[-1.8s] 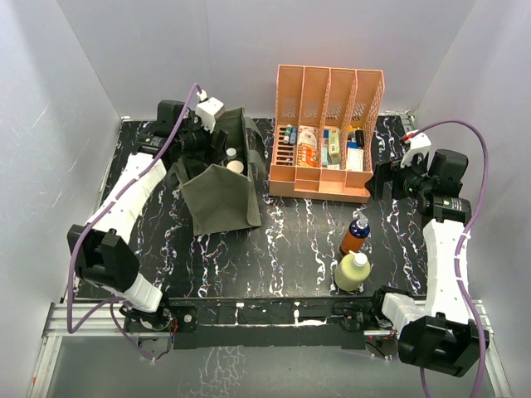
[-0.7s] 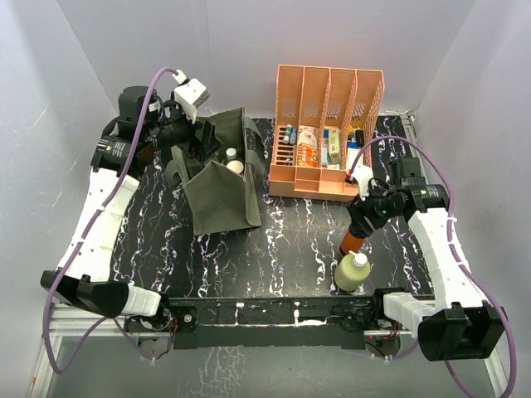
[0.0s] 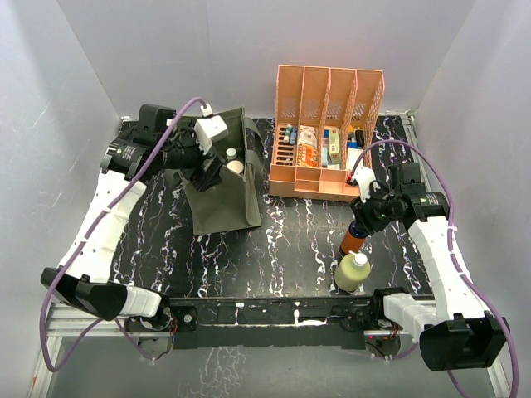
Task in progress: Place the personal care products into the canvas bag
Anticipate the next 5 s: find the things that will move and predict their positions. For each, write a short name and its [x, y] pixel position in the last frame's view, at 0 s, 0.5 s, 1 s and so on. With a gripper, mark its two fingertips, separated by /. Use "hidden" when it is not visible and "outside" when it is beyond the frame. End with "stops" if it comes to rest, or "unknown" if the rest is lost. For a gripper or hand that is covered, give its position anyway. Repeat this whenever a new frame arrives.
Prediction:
orange pump bottle with blue top: [355, 235] [355, 235] [354, 226] [345, 201] [323, 158] [271, 127] [237, 127] [226, 137] [221, 147] [215, 157] [222, 160]
robot's left gripper: [208, 158]/[222, 180] [212, 164]/[224, 188] [223, 182]/[225, 187] [228, 189]/[229, 191] [225, 176]/[235, 195] [195, 141]/[213, 161] [178, 145]/[197, 162] [187, 156]/[202, 174] [204, 172]/[212, 185] [207, 183]/[208, 184] [207, 183]/[207, 184]
robot's right gripper: [357, 226]/[364, 219] [357, 225]/[363, 219] [357, 215]/[364, 209] [347, 191]/[354, 184] [324, 137]/[331, 129] [263, 106]/[269, 96] [224, 101]/[229, 91] [209, 126]/[214, 117] [206, 137]/[210, 129] [206, 139]/[210, 131] [216, 126]/[221, 117]

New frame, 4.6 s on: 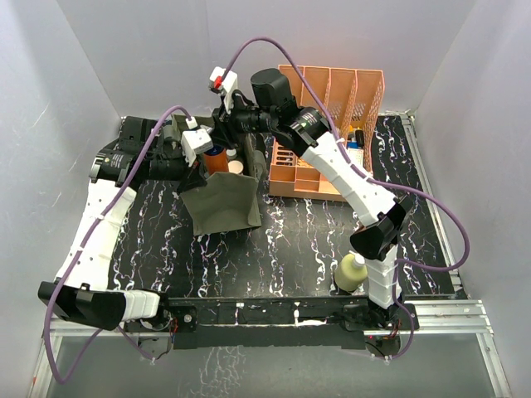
orange pump bottle with blue top: [215, 158] [223, 160] [231, 163] [233, 169] [233, 171] [238, 167] [236, 173] [234, 179] [233, 184] [230, 187] [226, 189]
robot's left gripper: [207, 183]/[208, 184] [207, 184]/[208, 185] [209, 187]/[210, 188] [210, 185]/[210, 186] [210, 187]/[210, 188] [210, 192]/[210, 193] [210, 192]/[210, 193] [210, 191]/[210, 193] [211, 193]/[212, 194] stops
robot's right gripper: [206, 138]/[211, 129] [220, 126]/[225, 116] [225, 144]/[230, 135] [227, 153]/[232, 144] [228, 155]/[231, 147] [230, 150]/[234, 142] [232, 155]/[235, 148] [234, 165]/[236, 158] [230, 172]/[233, 166] [230, 176]/[232, 170] [230, 182]/[231, 176]

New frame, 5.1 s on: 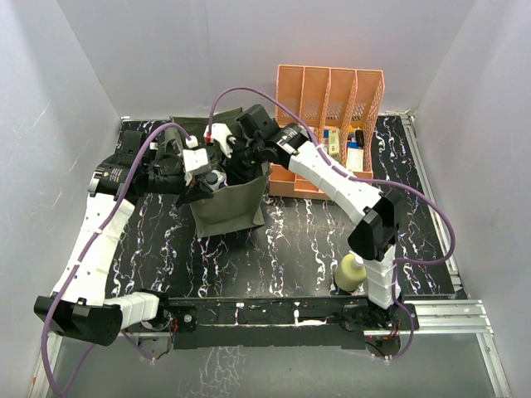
robot's left gripper: [215, 194]/[215, 196] [213, 190]/[213, 191] [213, 190]/[213, 192] [212, 189]/[212, 190] [212, 190]/[212, 191] [212, 191]/[213, 192] [212, 191]/[213, 192] [212, 187]/[213, 190] [207, 146]/[218, 171] [232, 142]/[242, 169] [262, 151]/[268, 177]
robot's right gripper: [229, 182]/[231, 176] [230, 182]/[231, 176] [230, 185]/[232, 180] [230, 190]/[232, 184] [228, 191]/[231, 182] [222, 188]/[229, 169] [219, 165]/[229, 144] [225, 147]/[237, 123] [310, 138]/[328, 120] [343, 217]/[357, 196] [351, 246]/[364, 225]

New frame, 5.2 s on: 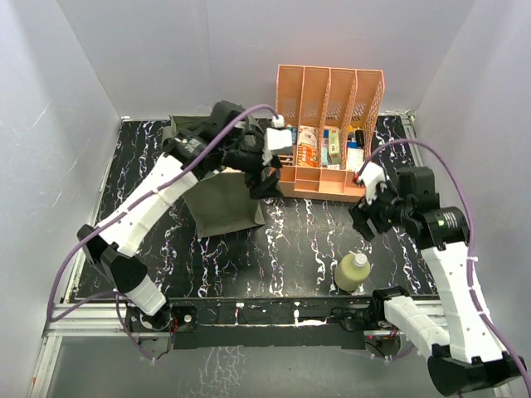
pale yellow-green bottle: [353, 271] [353, 271] [353, 271] [353, 271] [349, 269] [332, 251] [303, 193] [262, 145] [217, 129] [191, 127] [192, 124]
robot's left gripper: [282, 169]/[284, 196] [337, 226]/[331, 253] [363, 251]/[358, 276] [364, 256]/[361, 272] [362, 260]/[360, 269] [343, 241]/[341, 250] [309, 160]/[312, 171] [261, 108]/[268, 117] [219, 86]/[228, 94] [179, 88]/[189, 91] [180, 86]/[190, 88]
robot's right gripper: [354, 225]/[372, 208] [365, 180]/[388, 173] [370, 182]/[394, 176] [369, 182]/[392, 175] [368, 183]/[390, 176] [363, 182]/[384, 175] [361, 174]/[380, 166] [338, 178]/[354, 166] [321, 174]/[335, 157] [299, 172]/[309, 150] [294, 173]/[303, 151]

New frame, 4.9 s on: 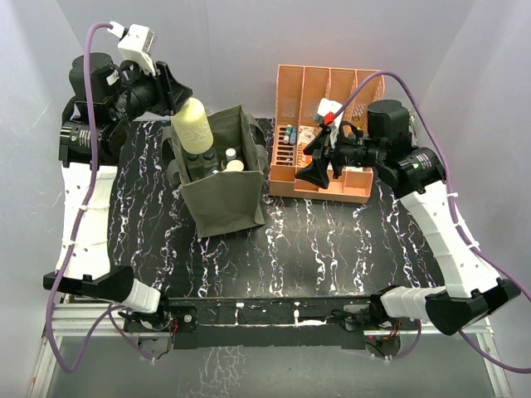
pale yellow-green bottle: [192, 124] [195, 125] [198, 128] [200, 141] [198, 152] [197, 156] [199, 161] [201, 166] [204, 171] [204, 175] [203, 176]
robot's left gripper: [180, 86]/[190, 89] [182, 85]/[191, 88] [192, 90]/[200, 94] [195, 106]/[203, 110] [195, 118]/[202, 122] [194, 123]/[201, 128] [193, 128]/[201, 133] [193, 134]/[200, 139] [199, 144]/[205, 148] [196, 152]/[203, 157] [196, 153]/[203, 158]
robot's right gripper: [294, 173]/[303, 150] [291, 172]/[298, 147] [259, 182]/[260, 156] [234, 194]/[236, 170] [229, 194]/[230, 177] [229, 180]/[232, 158] [228, 183]/[231, 161] [225, 188]/[225, 185] stops

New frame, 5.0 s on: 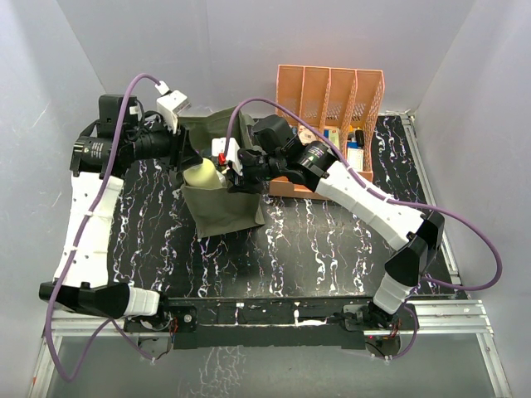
pale yellow-green bottle: [203, 177] [206, 177] [210, 175] [218, 177] [219, 178] [220, 177] [222, 172] [225, 167] [227, 163] hidden hidden
robot's left gripper: [196, 154]/[203, 159] [204, 157]/[210, 162] [204, 152]/[211, 157] [214, 155]/[220, 158] [213, 160]/[219, 164] [215, 161]/[221, 164] [220, 167]/[225, 171] [224, 146]/[229, 149] [234, 140]/[239, 143] [242, 156]/[247, 159] [248, 169]/[252, 174]

